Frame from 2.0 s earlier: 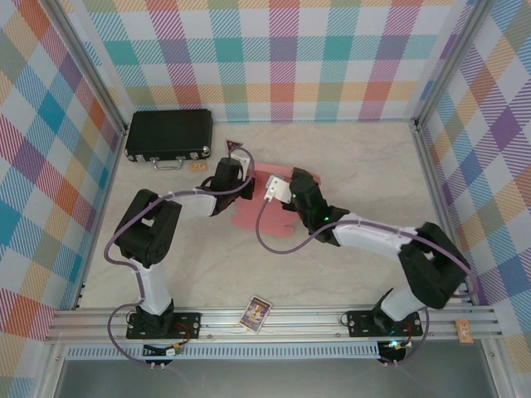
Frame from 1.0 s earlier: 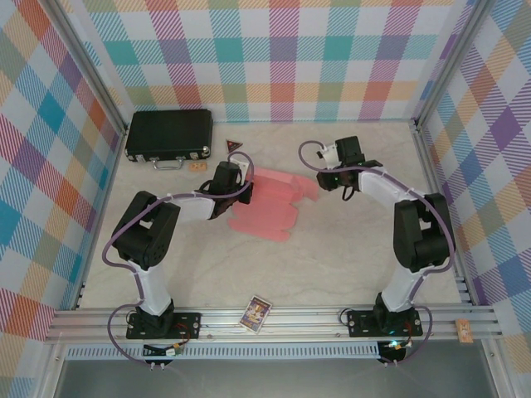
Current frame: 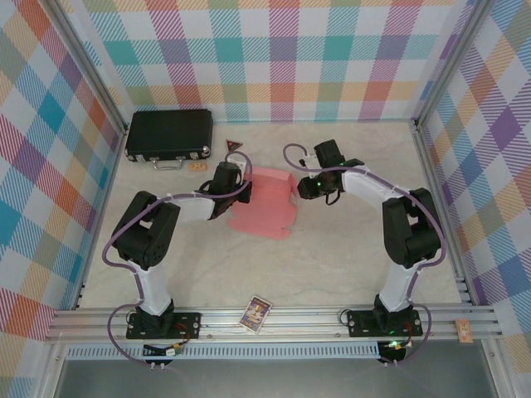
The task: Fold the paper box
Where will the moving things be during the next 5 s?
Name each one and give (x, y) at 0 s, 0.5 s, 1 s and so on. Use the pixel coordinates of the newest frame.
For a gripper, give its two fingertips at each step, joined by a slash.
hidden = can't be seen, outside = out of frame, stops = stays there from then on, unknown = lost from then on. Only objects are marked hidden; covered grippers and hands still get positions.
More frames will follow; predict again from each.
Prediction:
pink paper box: (265, 202) (265, 202) (265, 202) (267, 201) (272, 201) (277, 201) (280, 201) (277, 201) (270, 201) stops
robot's right gripper: (301, 193)/(307, 191) (293, 194)/(299, 192) (287, 197)/(294, 194) (283, 192)/(292, 187) (285, 185)/(292, 181) (291, 179)/(294, 178) (290, 176)/(293, 175) (289, 176)/(292, 176) (290, 184)/(293, 183) (285, 194)/(295, 190) (289, 206)/(303, 200)

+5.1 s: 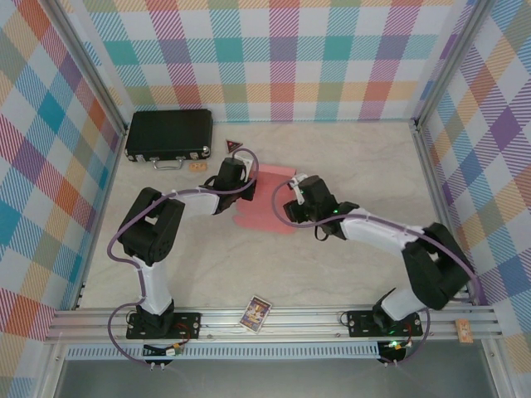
robot's left gripper: (250, 183)/(251, 183) (254, 182)/(255, 182) (254, 187)/(257, 188) (253, 188)/(256, 189) (253, 188)/(256, 189) (246, 184)/(256, 186) (228, 199)/(239, 197) (229, 215)/(238, 212) (237, 213)/(237, 213) (238, 197)/(238, 197) (237, 183)/(237, 183)
robot's right gripper: (289, 206)/(302, 199) (289, 158)/(302, 152) (278, 173)/(289, 168) (278, 174)/(288, 170) (279, 176)/(288, 172) (281, 174)/(292, 170) (282, 172)/(293, 168) (282, 172)/(293, 168) (283, 172)/(294, 168) (284, 172)/(296, 168) (288, 174)/(300, 170)

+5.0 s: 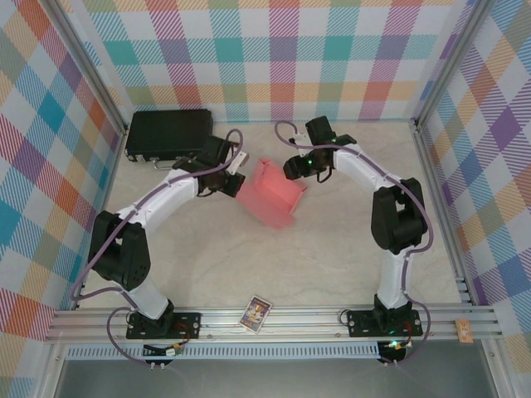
pink paper box: (272, 192) (258, 204) (243, 216) (232, 226) (233, 226) (228, 226) (222, 227) (216, 228) stops
robot's left gripper: (237, 184)/(237, 184) (248, 184)/(248, 184) (243, 174)/(249, 179) (190, 207)/(207, 201) (179, 223)/(196, 214) (180, 226)/(198, 218) (191, 228)/(208, 220) (194, 233)/(212, 225) (182, 221)/(200, 213) (178, 208)/(198, 202) (180, 208)/(200, 203)
robot's right gripper: (288, 174)/(300, 170) (293, 202)/(305, 201) (295, 208)/(307, 208) (262, 191)/(274, 189) (250, 208)/(263, 203) (249, 209)/(262, 204) (256, 207)/(269, 204) (271, 214)/(284, 211) (270, 213)/(283, 211) (265, 212)/(277, 210) (239, 197)/(252, 194)

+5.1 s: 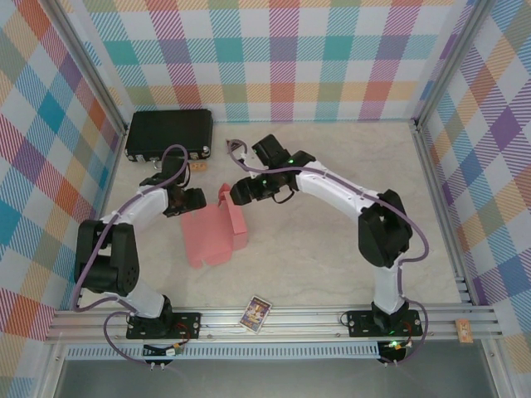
pink paper box: (216, 228) (216, 228) (222, 225) (233, 219) (242, 216) (251, 211) (260, 207) (265, 204) stops
robot's left gripper: (178, 209)/(198, 203) (175, 210)/(195, 204) (175, 206)/(196, 199) (176, 202)/(197, 196) (196, 212)/(213, 205) (218, 196)/(218, 196) (241, 179)/(242, 179) (271, 172)/(274, 176) (276, 155)/(284, 171) (210, 164)/(238, 174) (219, 218)/(242, 213)
robot's right gripper: (234, 200)/(248, 196) (229, 212)/(244, 207) (240, 214)/(253, 211) (262, 223)/(275, 223) (262, 222)/(275, 223) (266, 218)/(283, 218) (295, 195)/(312, 197) (309, 194)/(324, 197) (303, 197)/(315, 201) (299, 196)/(309, 201) (296, 203)/(306, 207)

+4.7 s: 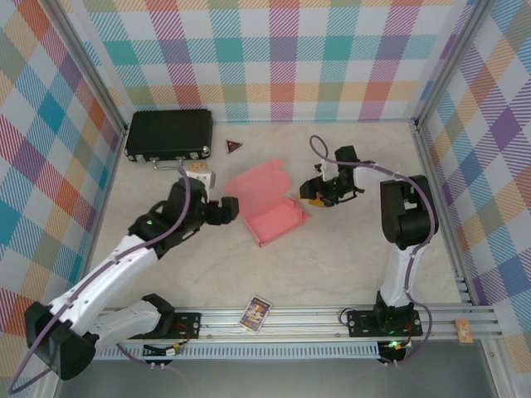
pink paper box: (265, 202) (266, 202) (267, 202) (271, 203) (272, 204) (273, 206) (273, 205) (273, 204) (273, 203) (273, 204) (276, 207)
robot's left gripper: (207, 201)/(233, 202) (226, 221)/(249, 215) (239, 228)/(257, 223) (243, 227)/(262, 222) (243, 229)/(262, 225) (243, 230)/(261, 227) (244, 230)/(262, 227) (246, 229)/(262, 226) stops
robot's right gripper: (299, 198)/(309, 203) (294, 204)/(303, 208) (290, 202)/(299, 207) (291, 205)/(299, 209) (293, 214)/(301, 215) (294, 215)/(301, 215) (298, 215)/(302, 214) (299, 215)/(303, 214) (301, 214)/(304, 213) (301, 214)/(306, 212) (299, 219)/(308, 216)

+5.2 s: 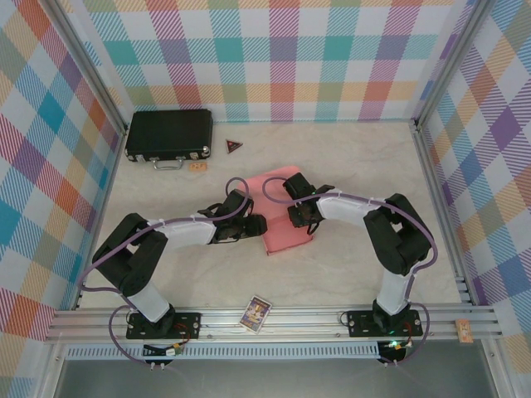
pink paper box: (278, 210) (279, 211) (281, 212) (287, 209) (289, 206) (288, 205) (287, 203) (284, 202) (280, 204) (281, 203) (283, 201)
robot's left gripper: (251, 229)/(263, 227) (251, 229)/(263, 227) (252, 228)/(266, 226) (264, 213)/(277, 213) (252, 196)/(270, 196) (251, 188)/(267, 188) (260, 179)/(272, 180) (254, 181)/(270, 183) (250, 183)/(264, 186) (246, 189)/(262, 193) (247, 187)/(260, 190)
robot's right gripper: (298, 219)/(306, 217) (300, 222)/(310, 219) (301, 223)/(312, 221) (317, 214)/(328, 215) (319, 204)/(331, 206) (317, 204)/(324, 205) (313, 192)/(320, 192) (308, 189)/(317, 188) (306, 189)/(312, 187) (309, 188)/(310, 188) (311, 186)/(312, 185)

